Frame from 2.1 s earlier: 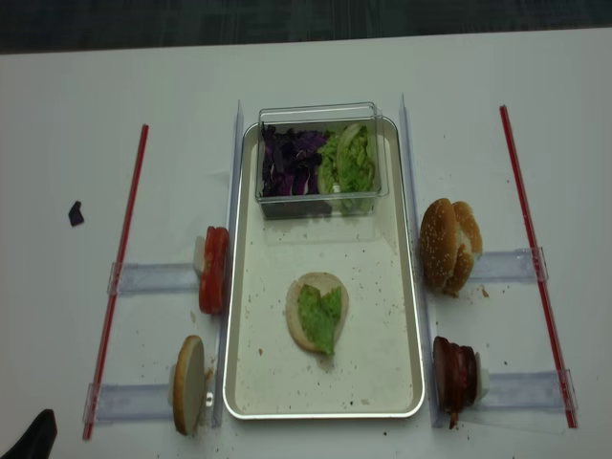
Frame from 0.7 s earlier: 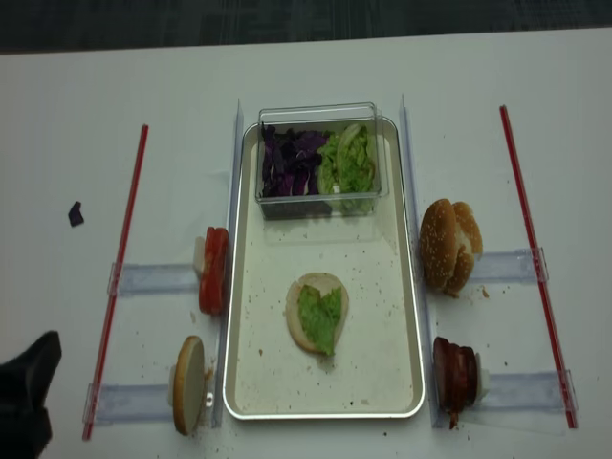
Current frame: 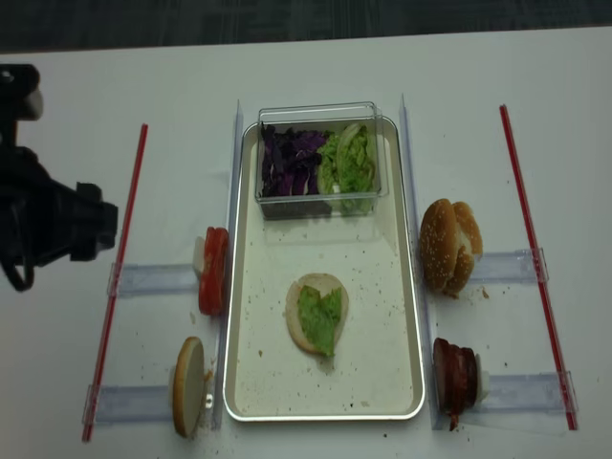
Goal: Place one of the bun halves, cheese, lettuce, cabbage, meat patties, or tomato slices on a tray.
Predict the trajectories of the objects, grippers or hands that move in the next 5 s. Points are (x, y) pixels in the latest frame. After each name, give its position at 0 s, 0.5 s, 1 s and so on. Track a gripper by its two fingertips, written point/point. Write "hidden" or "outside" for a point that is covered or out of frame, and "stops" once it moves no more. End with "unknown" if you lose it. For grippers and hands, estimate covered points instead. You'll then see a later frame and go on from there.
black robot gripper: (50, 260)/(103, 248) (68, 255)/(122, 247) (87, 249)/(142, 246) (116, 253)/(170, 255) (152, 263)/(202, 267) (178, 267)/(225, 272) (190, 262)/(235, 266) (200, 260)/(244, 264) (206, 268)/(248, 272) (209, 273)/(244, 278) (210, 272)/(233, 277)

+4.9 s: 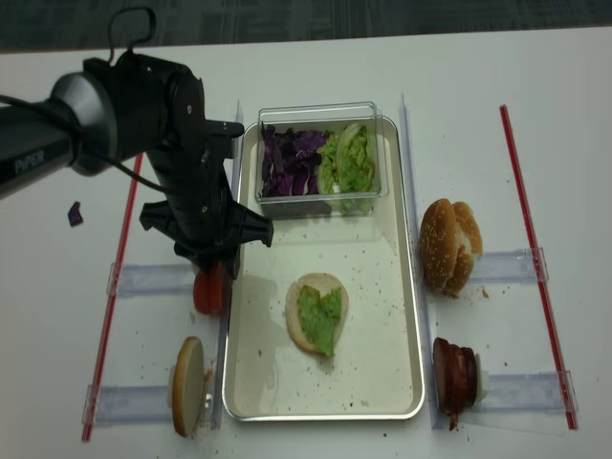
red tomato slice: (218, 271) (218, 266) (218, 262) (220, 246) (225, 217) (237, 204) (278, 187) (317, 172) (322, 195) (315, 238) (315, 265)
black robot gripper: (209, 273)/(234, 278) (211, 267)/(229, 271) (213, 261)/(223, 263) (215, 244)/(221, 246) (218, 215)/(225, 217) (232, 202)/(239, 204) (272, 190)/(280, 191) (311, 178)/(319, 178) (316, 201)/(324, 199) (309, 243)/(316, 239) (310, 267)/(316, 263)

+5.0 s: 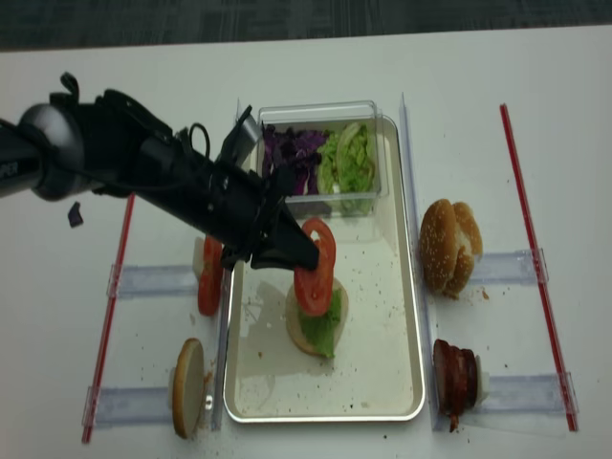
red tomato slice: (315, 267) (313, 283) (316, 285) (320, 295) (324, 308) (324, 311) (321, 307) (321, 308) (319, 310) stops
black robot gripper: (310, 269)/(317, 265) (308, 284)/(315, 280) (311, 287)/(319, 282) (316, 296)/(323, 291) (319, 309)/(327, 305) (318, 311)/(326, 306) (317, 308)/(324, 303) (316, 309)/(323, 304) (311, 308)/(325, 298) (306, 307)/(325, 291) (301, 306)/(326, 287)

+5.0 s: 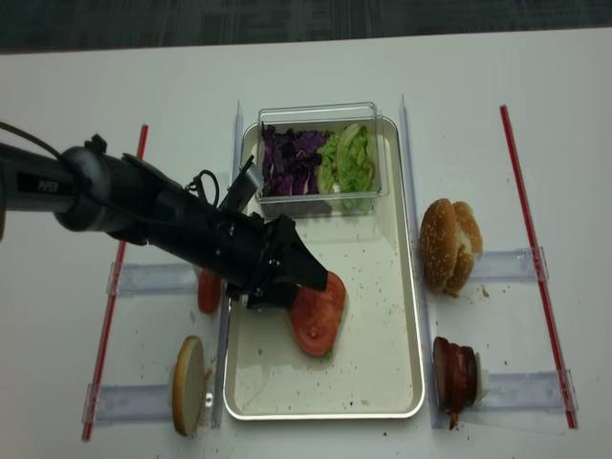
black robot gripper: (301, 306)/(326, 287) (294, 289)/(321, 278) (274, 228)/(304, 225) (236, 176)/(271, 182) (195, 150)/(232, 166) (170, 144)/(210, 163) (148, 140)/(191, 157) (107, 143)/(151, 146) (103, 141)/(146, 137) (99, 123)/(143, 126) (67, 98)/(116, 106)

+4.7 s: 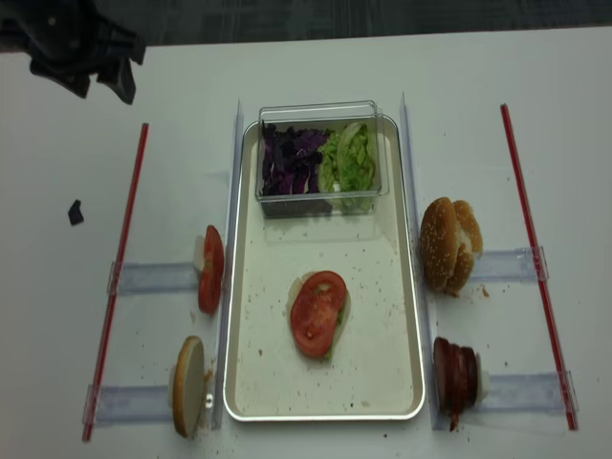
black robot gripper: (84, 98)/(130, 104) (54, 98)/(105, 108) (17, 180)/(71, 185) (2, 312)/(30, 305) (22, 386)/(33, 386) (34, 413)/(42, 414) (41, 417)/(49, 418) (41, 409)/(49, 410) (37, 410)/(45, 411) stops

